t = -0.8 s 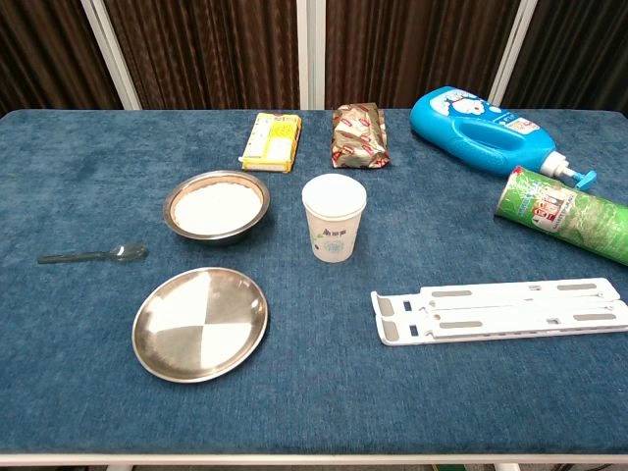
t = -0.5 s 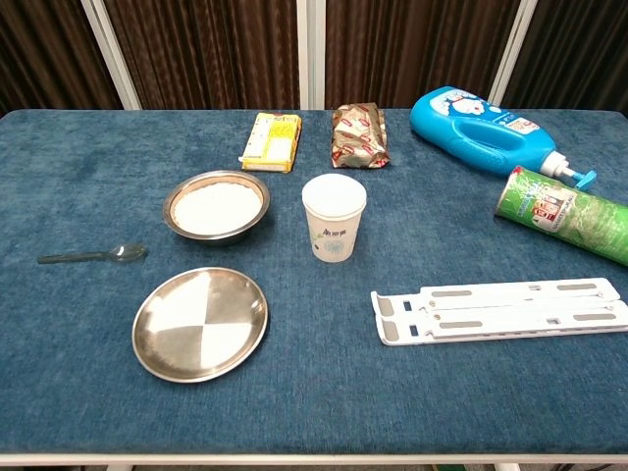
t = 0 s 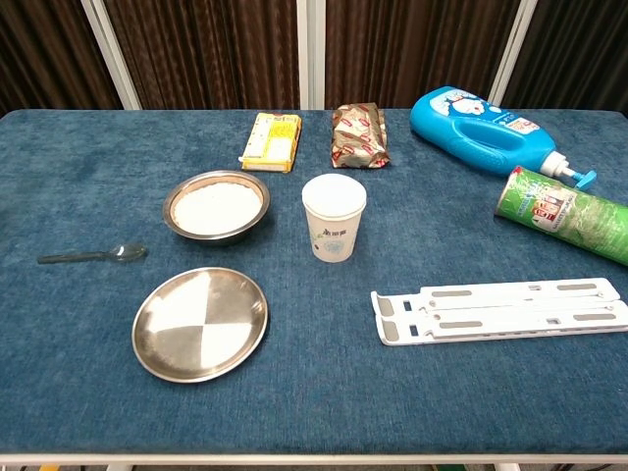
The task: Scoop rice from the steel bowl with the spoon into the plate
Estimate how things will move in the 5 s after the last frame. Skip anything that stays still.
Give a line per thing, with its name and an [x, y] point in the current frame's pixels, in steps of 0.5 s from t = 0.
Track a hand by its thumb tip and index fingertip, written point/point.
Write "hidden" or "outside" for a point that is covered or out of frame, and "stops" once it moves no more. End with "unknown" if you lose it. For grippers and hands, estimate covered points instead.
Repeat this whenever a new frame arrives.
clear plastic spoon: [100, 255] [100, 255] [100, 255] [100, 255] [100, 255] [99, 255] [98, 252] [99, 223] [123, 180] [164, 176] [181, 192]
five-fingered robot hand: outside [15, 218]/[30, 176] [59, 249]/[68, 219] [67, 257]/[74, 235] [74, 260]/[80, 246] [75, 259]/[80, 248] [72, 257]/[77, 247] [70, 225]/[78, 216] [94, 174]/[102, 166] [135, 161]/[143, 155] [155, 180]/[161, 173]

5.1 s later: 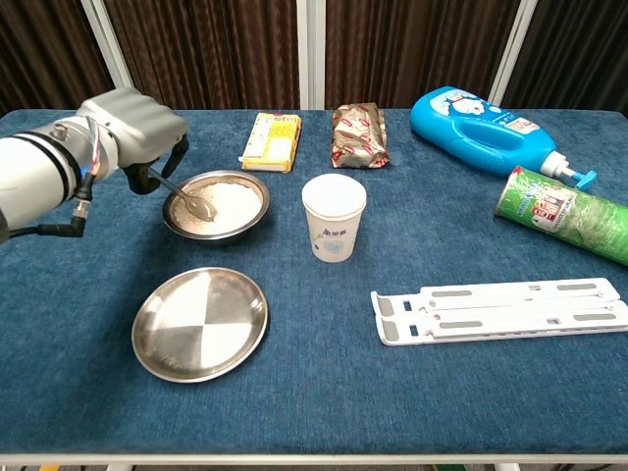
clear plastic spoon: [184, 194] [193, 188] [186, 181] [222, 146] [271, 154] [306, 158] [311, 153] [300, 151] [261, 144] [207, 214] [181, 309]
five-fingered robot hand: [157, 183]/[164, 176] [163, 180]/[168, 173] [158, 181]/[163, 174] [194, 143]/[200, 135] [241, 140]/[248, 133] [277, 134]/[286, 128] [291, 128]/[303, 122] [279, 129]/[291, 122] [234, 133]/[242, 124] [184, 206]/[193, 197] [162, 295]/[179, 280]

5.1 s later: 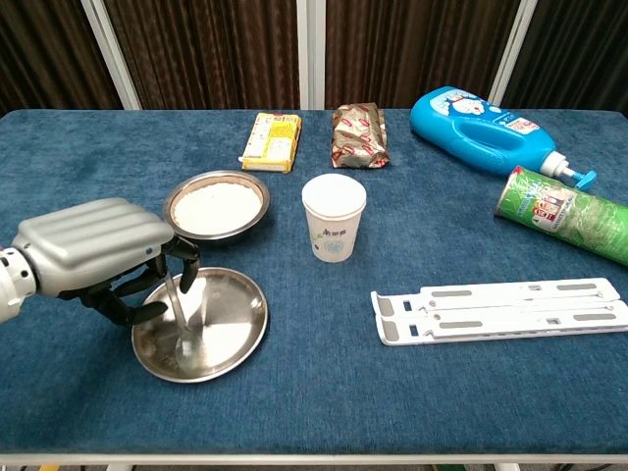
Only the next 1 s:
five-fingered robot hand: [164, 308]/[184, 289] [49, 223]/[81, 151] outside

